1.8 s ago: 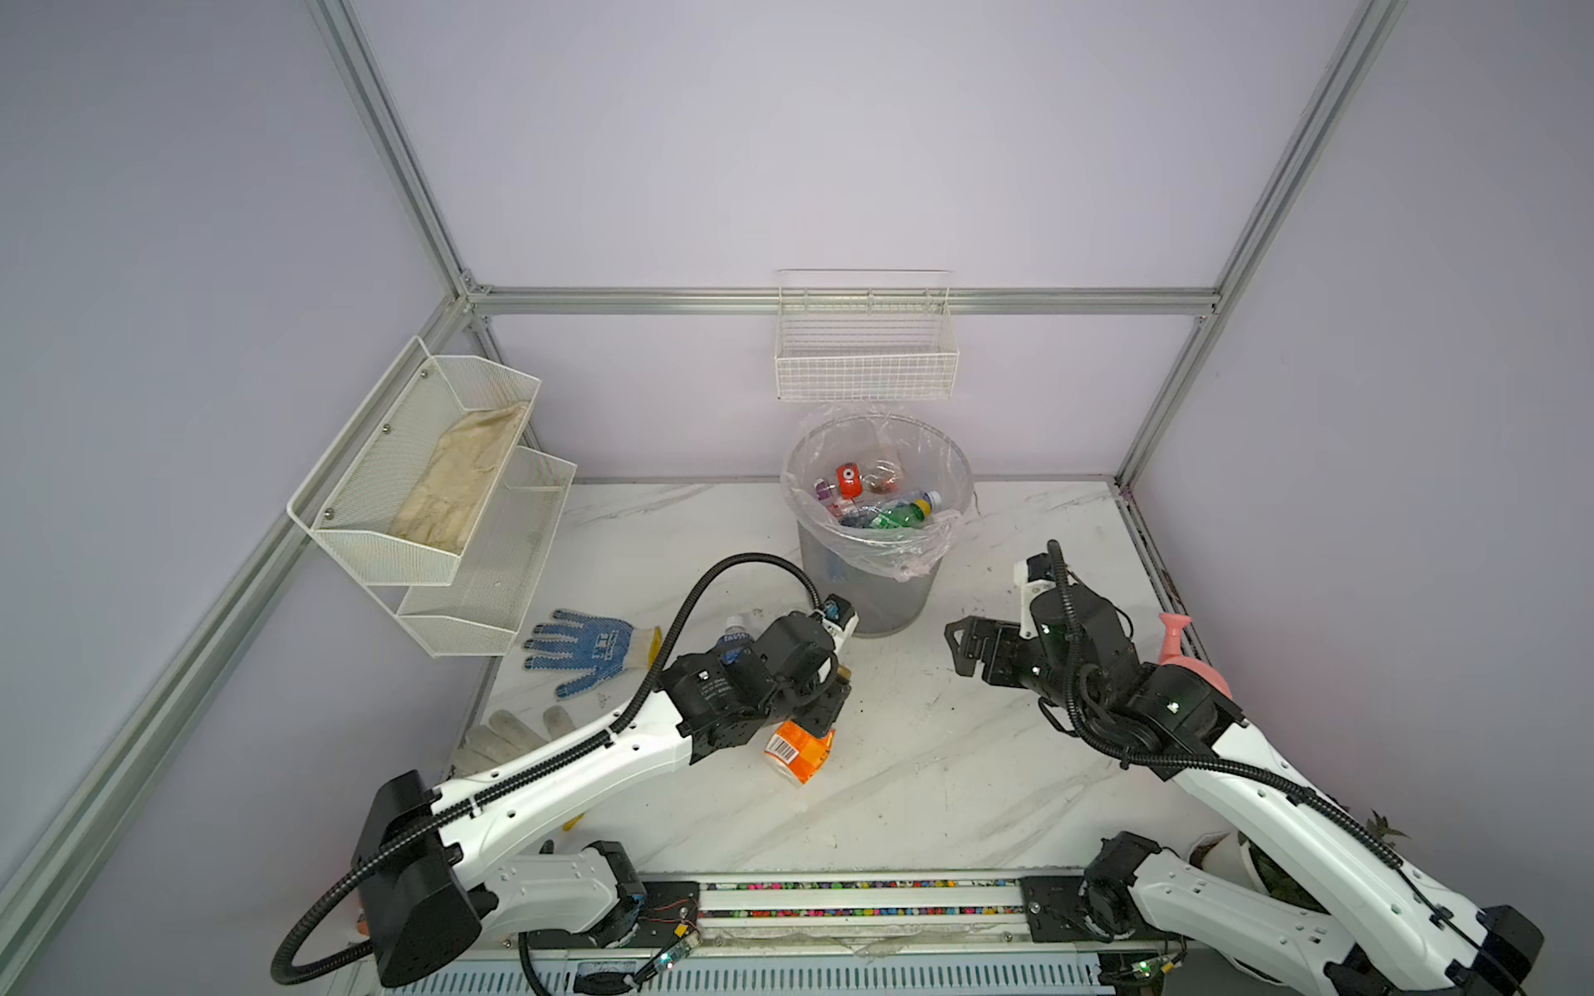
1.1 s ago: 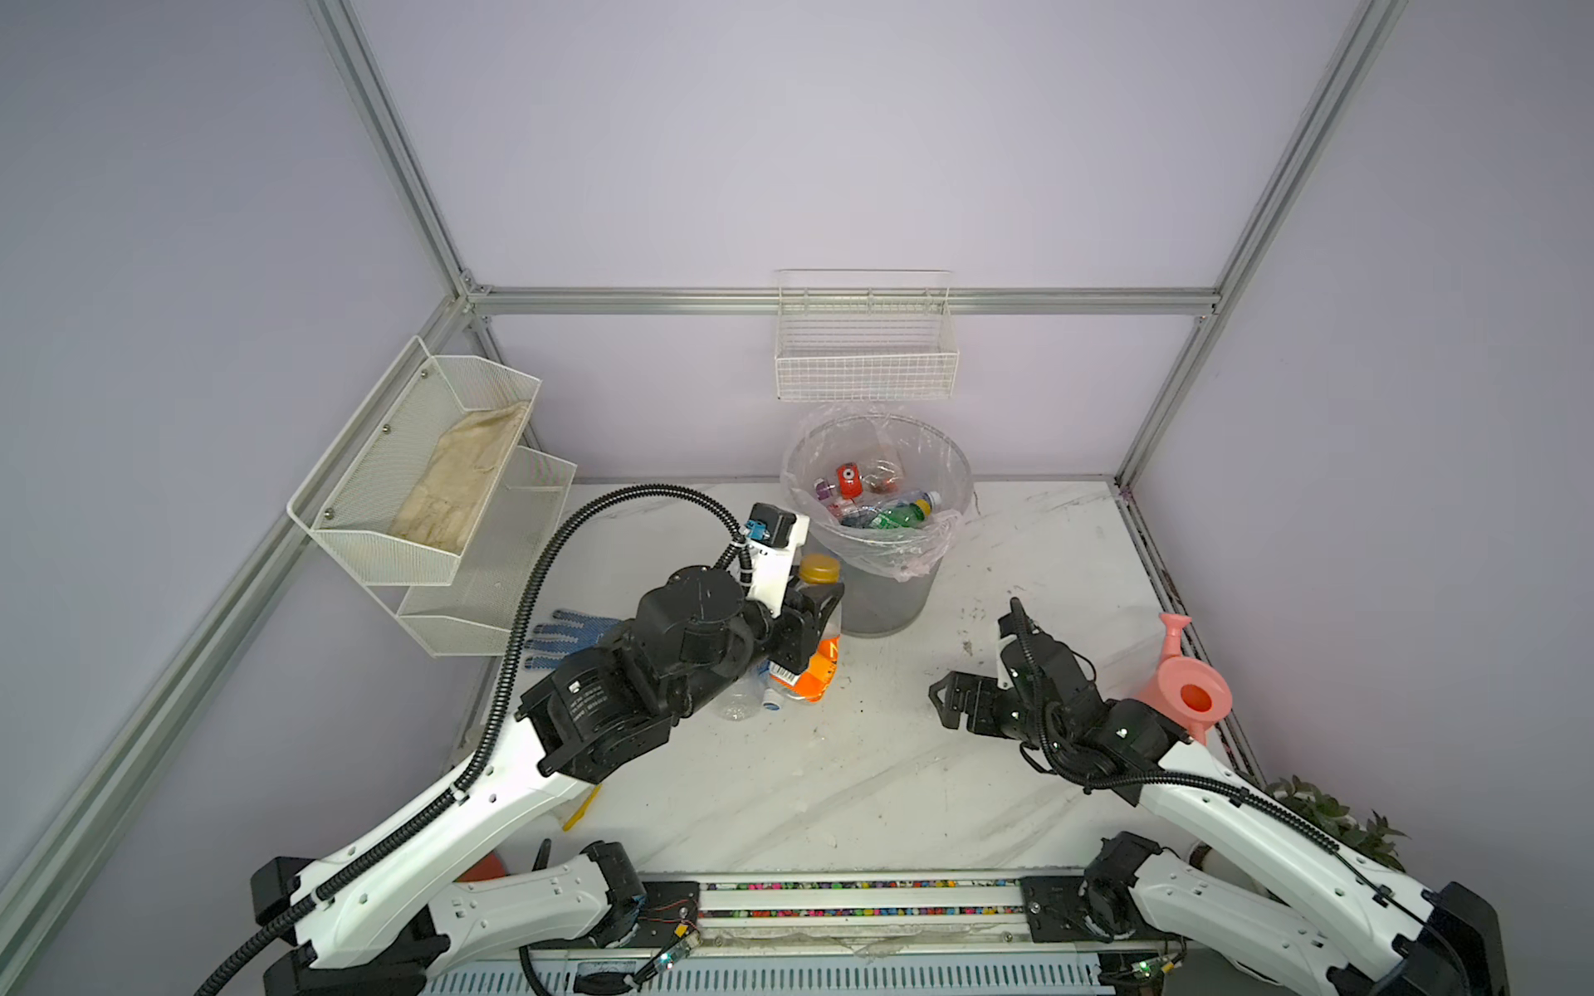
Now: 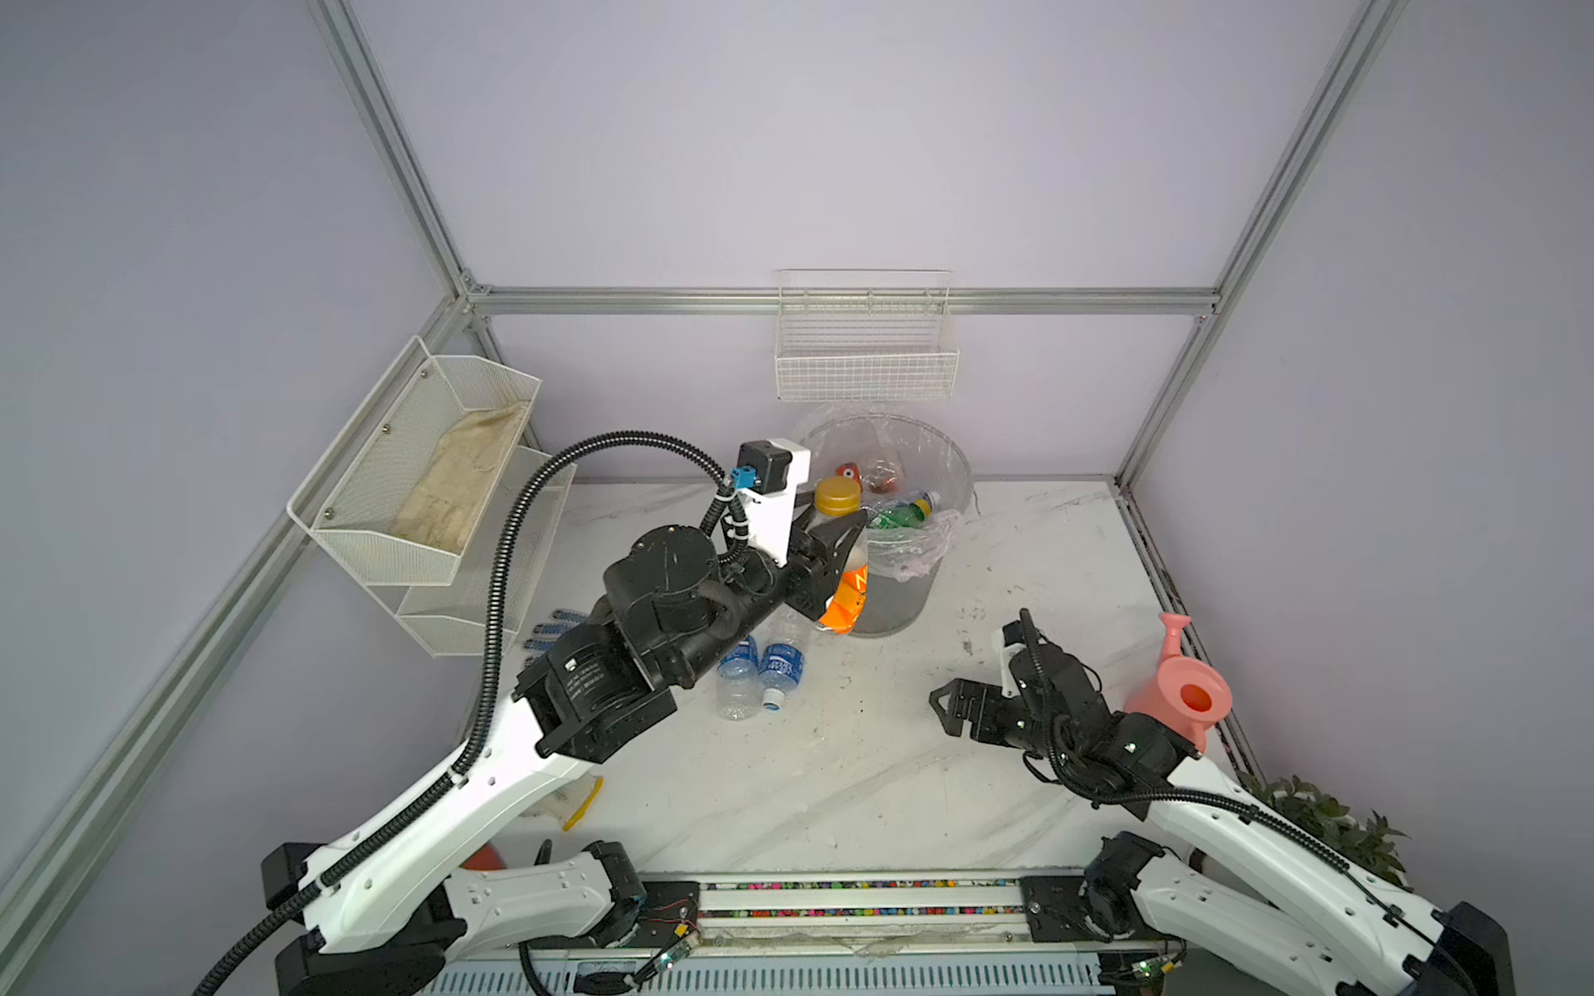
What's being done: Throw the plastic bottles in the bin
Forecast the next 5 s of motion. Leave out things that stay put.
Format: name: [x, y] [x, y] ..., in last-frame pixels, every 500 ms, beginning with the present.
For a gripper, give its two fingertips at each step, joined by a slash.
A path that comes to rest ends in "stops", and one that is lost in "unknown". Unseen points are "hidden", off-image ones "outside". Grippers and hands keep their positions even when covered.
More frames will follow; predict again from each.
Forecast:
orange-label bottle with yellow cap: [839, 558] [847, 530] [864, 488] [892, 455] [880, 476] [869, 497] stops
robot's left gripper: [828, 496]/[862, 513] [839, 464]/[874, 482] [851, 422]/[889, 441] [884, 394]/[920, 411] [897, 366]/[938, 382] [824, 364]/[909, 392] [751, 475]/[832, 501] [682, 599]/[758, 616] [651, 674]/[723, 687] [645, 681]/[717, 694] [636, 679]/[708, 691]
robot's right gripper: [932, 697]/[986, 708] [936, 700]/[989, 710] [936, 706]/[989, 716] [936, 707]/[988, 719] [936, 708]/[988, 719] [936, 706]/[987, 717] [935, 705]/[987, 716] [884, 682]/[940, 685] [815, 670]/[872, 667] [778, 648]/[838, 648] [765, 649]/[823, 651]

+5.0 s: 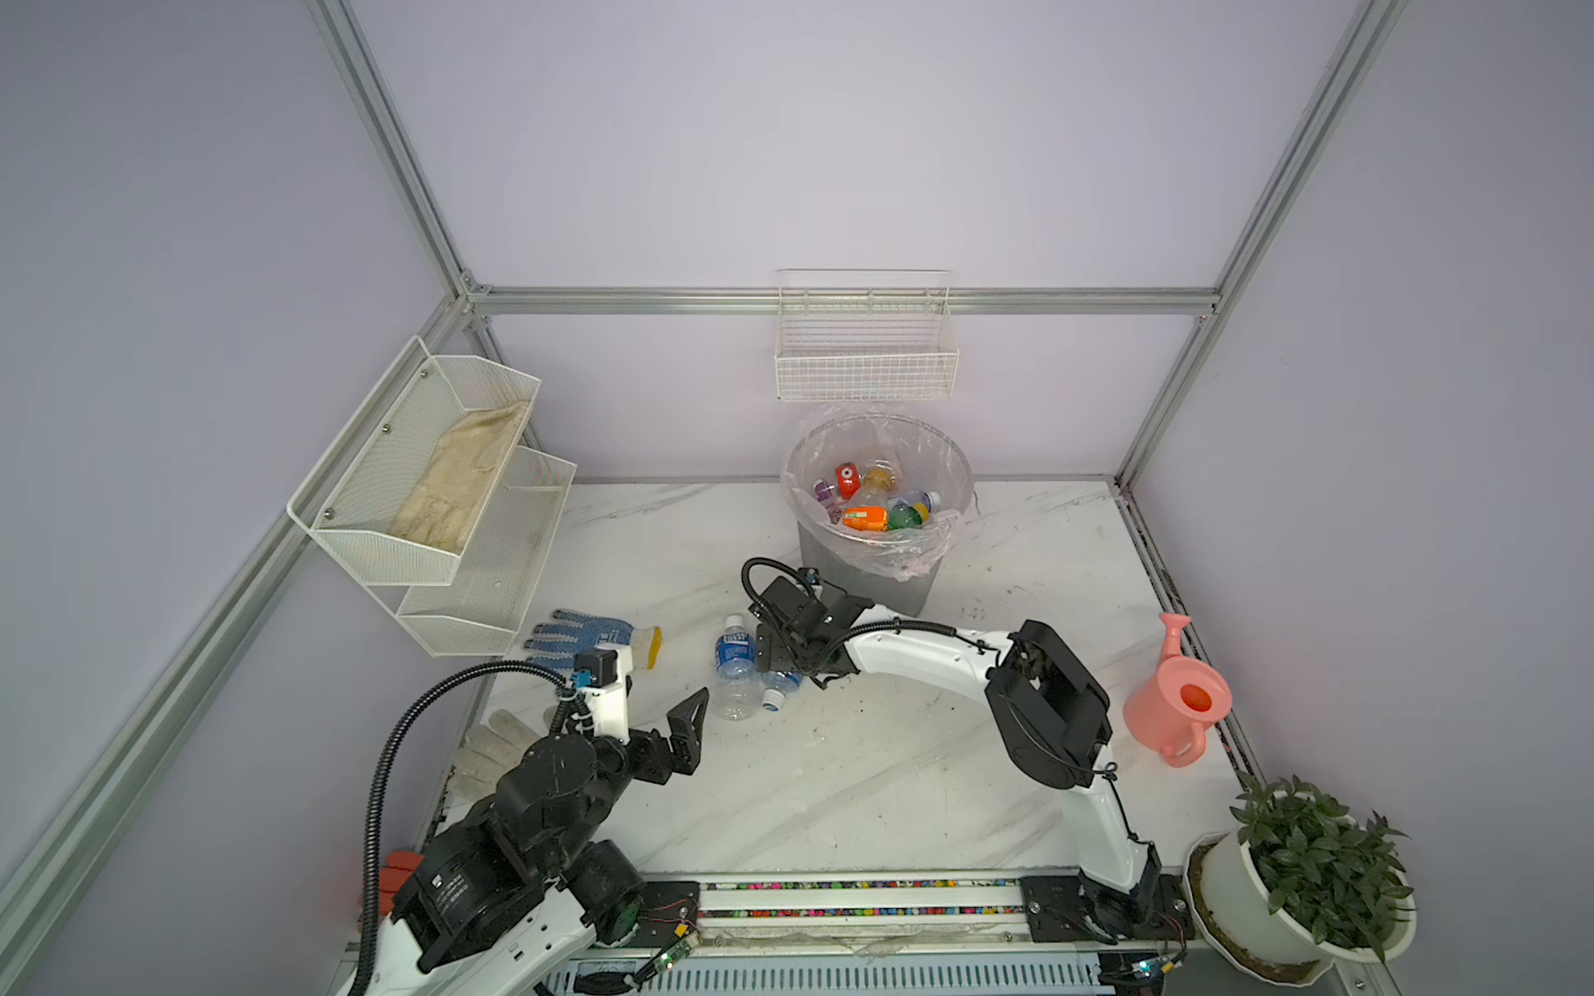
clear bottle with blue label: [787, 657] [805, 664] [807, 666] hidden hidden [804, 508] [849, 481] [862, 473] [874, 466] [879, 461] [886, 456]
robot's right gripper: [765, 651]/[823, 652] [790, 671]/[823, 672] [799, 676]/[826, 676] [751, 660]/[782, 654] [719, 582]/[756, 574] [768, 511]/[809, 504] [825, 476]/[867, 471] [844, 466]/[886, 462] [849, 464]/[890, 461] stops

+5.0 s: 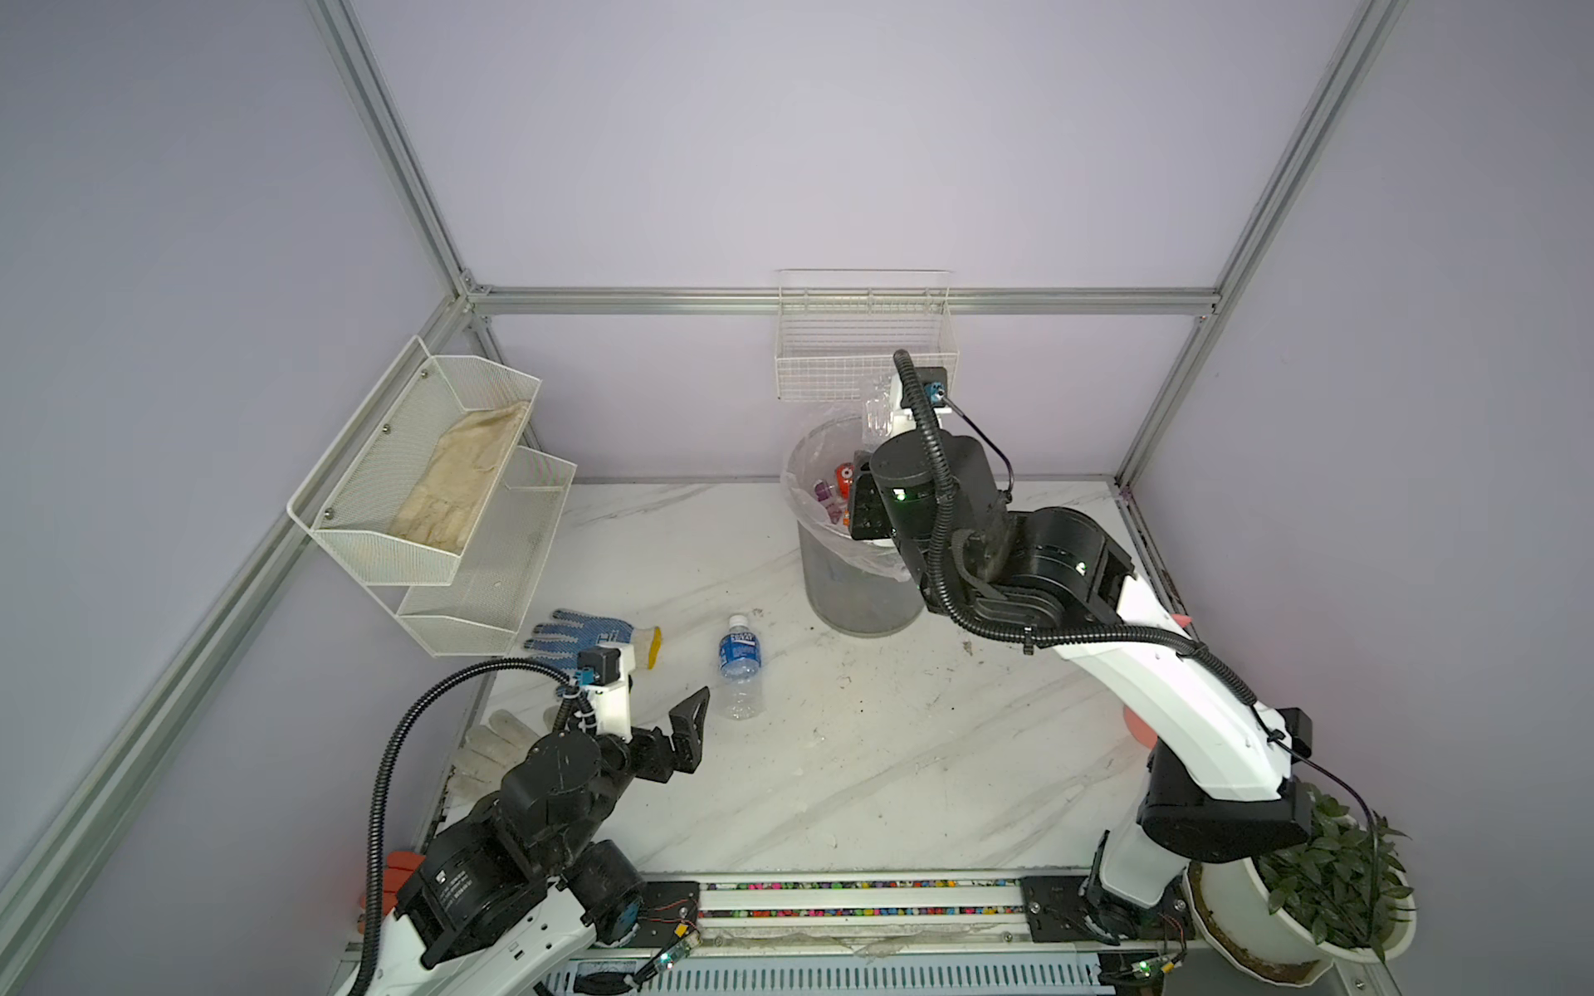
clear bottle with blue label: [887, 456] [902, 446] [894, 440] [857, 466] [832, 481] stops
robot's left gripper: [636, 679]/[709, 690] [636, 679]/[709, 690] [636, 679]/[709, 690] [636, 679]/[709, 690] [636, 679]/[709, 690] [640, 680]/[712, 690] [687, 679]/[756, 684] [703, 677]/[769, 675] [706, 685]/[769, 679] [706, 699]/[767, 692] [733, 689]/[761, 686]
robot's right gripper: [857, 457]/[899, 454] [864, 443]/[906, 442] [860, 433]/[901, 432] [820, 450]/[891, 446] [846, 444]/[921, 443] [869, 493]/[941, 488] [905, 539]/[976, 533] [934, 570]/[1005, 567] [961, 605]/[1032, 606] [975, 632]/[1045, 635] [975, 631]/[1045, 635]

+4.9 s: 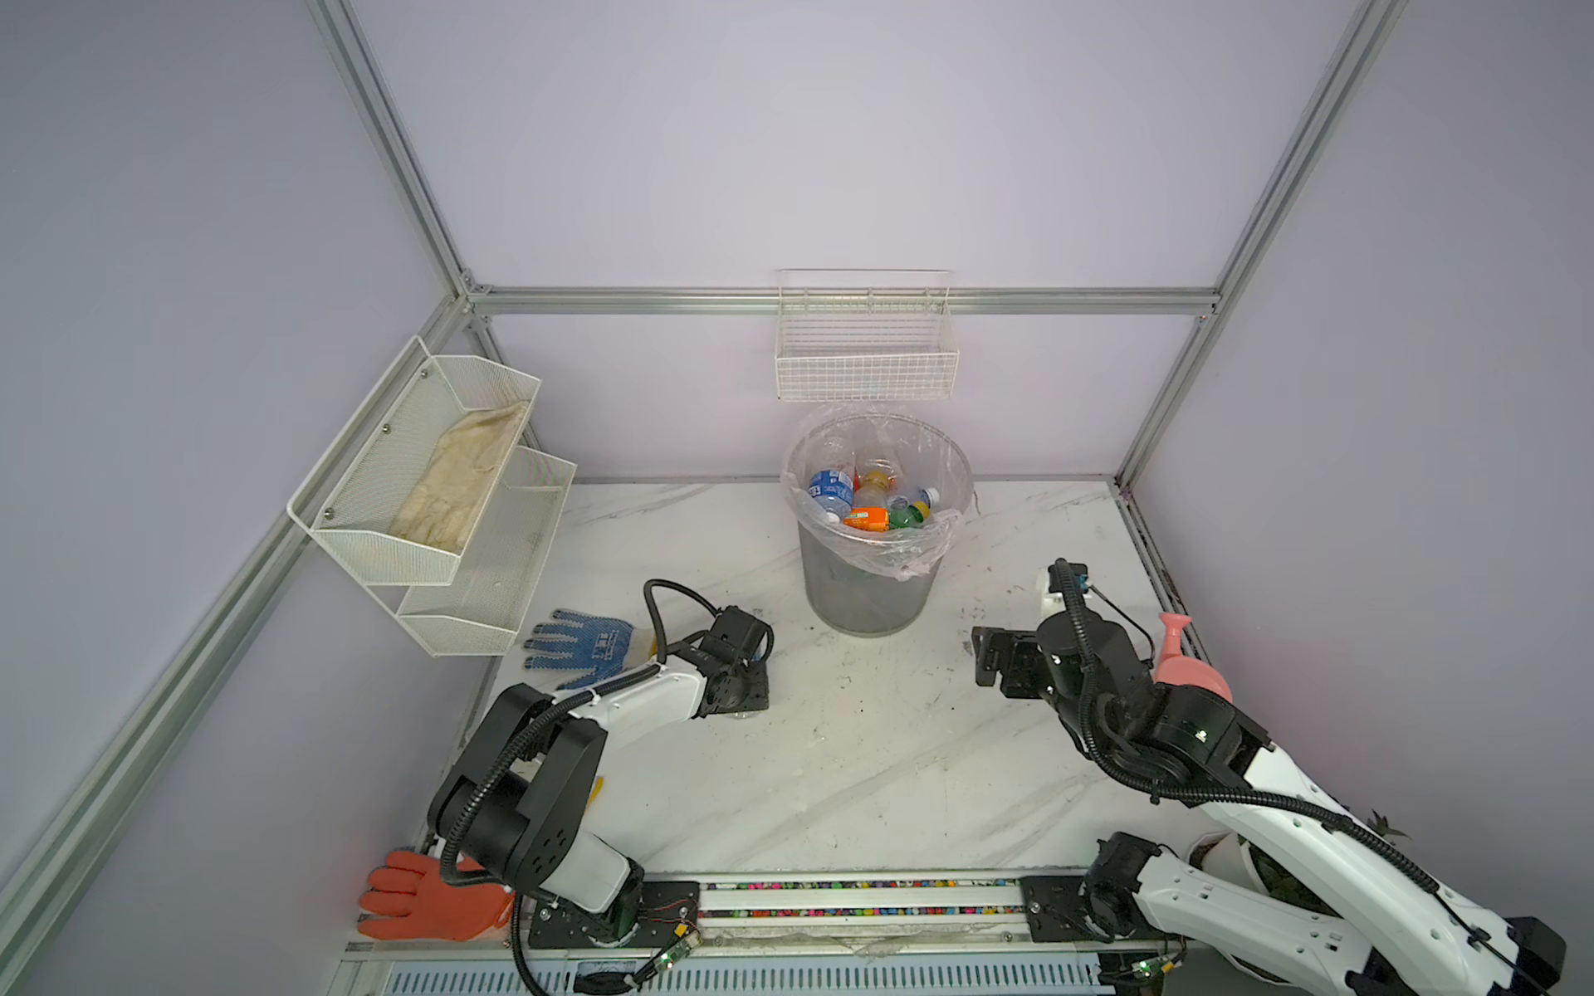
clear bottle with blue label: [740, 667] [737, 632] [731, 545] [765, 486] [803, 436] [843, 404] [888, 403] [900, 455] [921, 482] stops
robot's left gripper: [729, 693]/[761, 690] [728, 662]/[757, 659] [725, 575]/[758, 575] [764, 510]/[800, 518] [795, 463]/[835, 477] [826, 438]/[866, 453] [887, 418]/[925, 433] [842, 469]/[912, 493] [814, 450]/[892, 476] [757, 489]/[836, 515] [716, 534]/[796, 556]
robot's right gripper: [975, 632]/[1045, 635] [976, 631]/[1046, 635] [988, 626]/[1060, 631] [1011, 624]/[1083, 634] [1023, 625]/[1095, 638] [1022, 627]/[1094, 640] [1020, 629]/[1092, 642] [1019, 628]/[1091, 641] [1019, 628]/[1091, 641] [1009, 623]/[1081, 634] [989, 608]/[1057, 612]

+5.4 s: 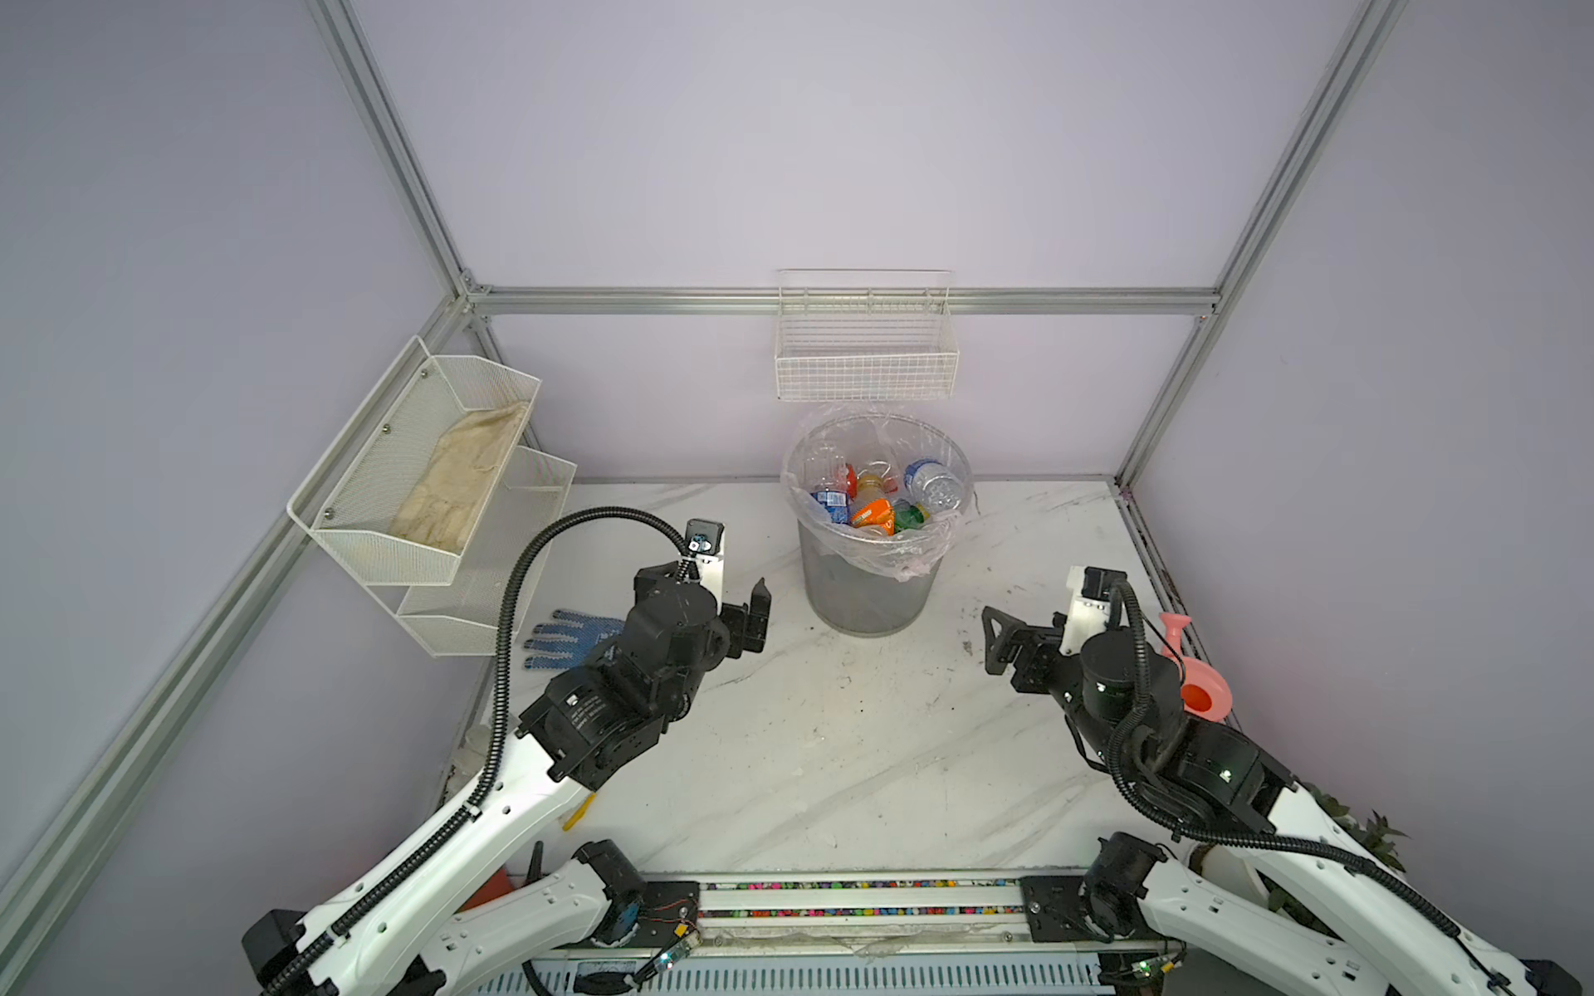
robot's left gripper: [680, 564]/[760, 582] [645, 592]/[724, 601] [628, 617]/[706, 622] [620, 634]/[696, 635] [619, 653]/[692, 653] [620, 649]/[693, 647] [622, 634]/[692, 633] [618, 650]/[685, 648] [606, 655]/[673, 649] [608, 640]/[674, 632] [603, 625]/[669, 614]
robot's right gripper: [986, 611]/[1053, 617] [1007, 614]/[1071, 625] [1020, 616]/[1087, 635] [1020, 620]/[1091, 636] [1023, 631]/[1097, 642] [1013, 639]/[1086, 648] [1009, 643]/[1081, 654] [1033, 630]/[1104, 651] [1049, 615]/[1116, 640] [1043, 592]/[1106, 617] [1044, 589]/[1106, 613]

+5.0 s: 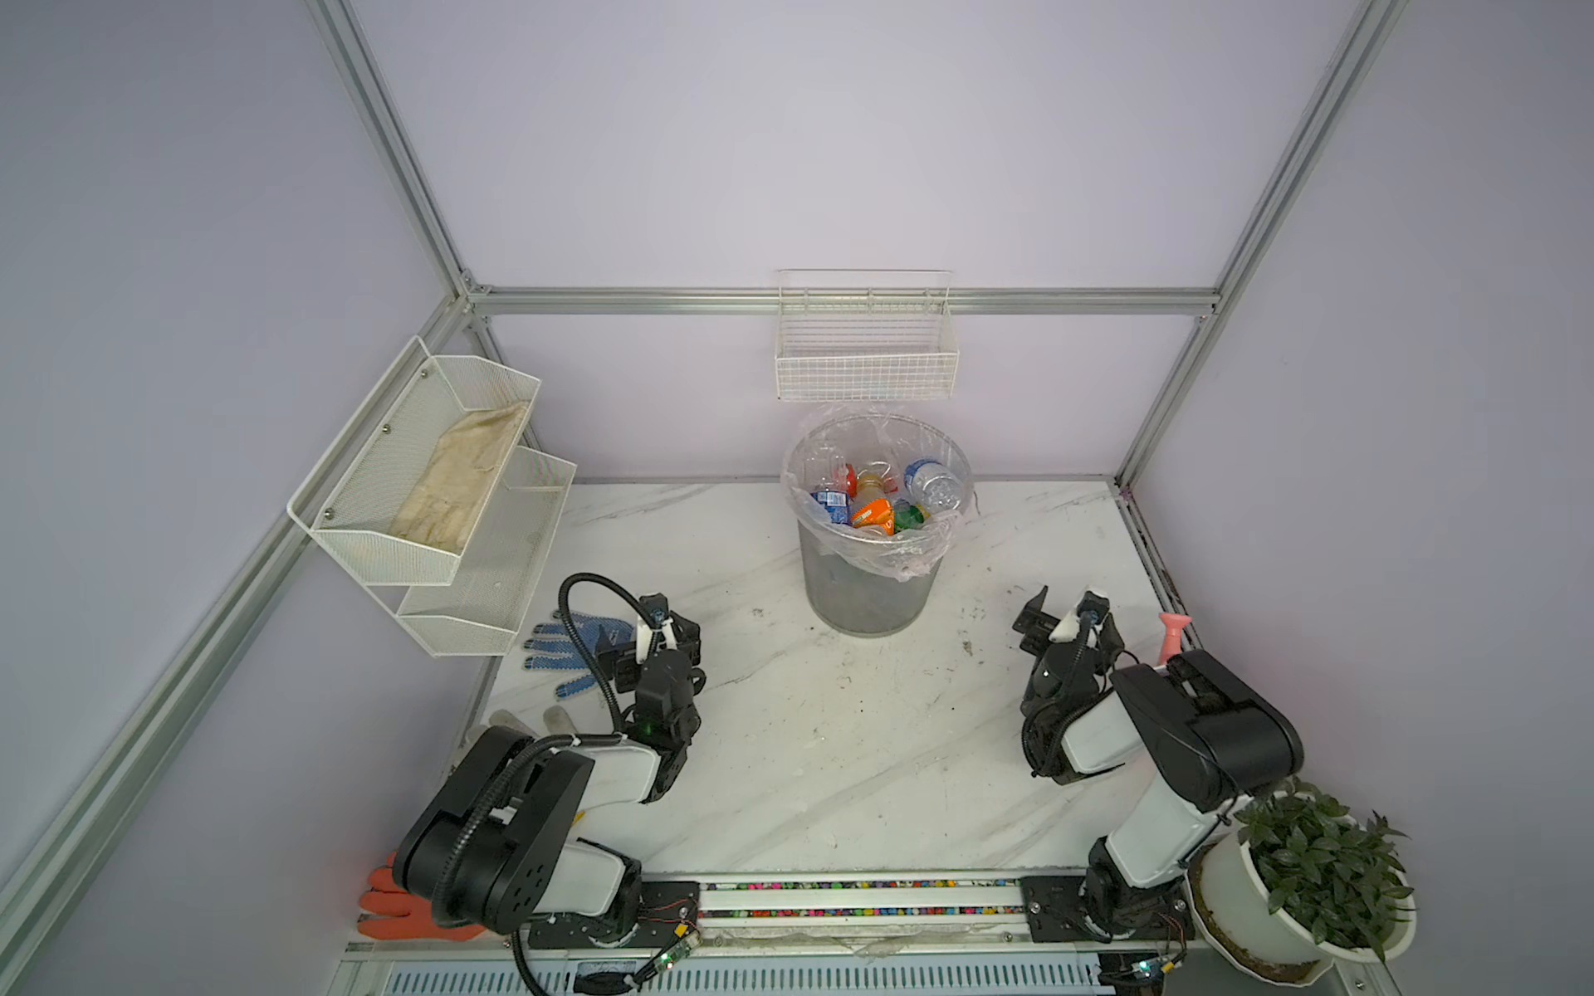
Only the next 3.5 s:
robot's right gripper: [1044, 589]/[1106, 613] [1017, 607]/[1079, 617] [1023, 556]/[1083, 564] stops

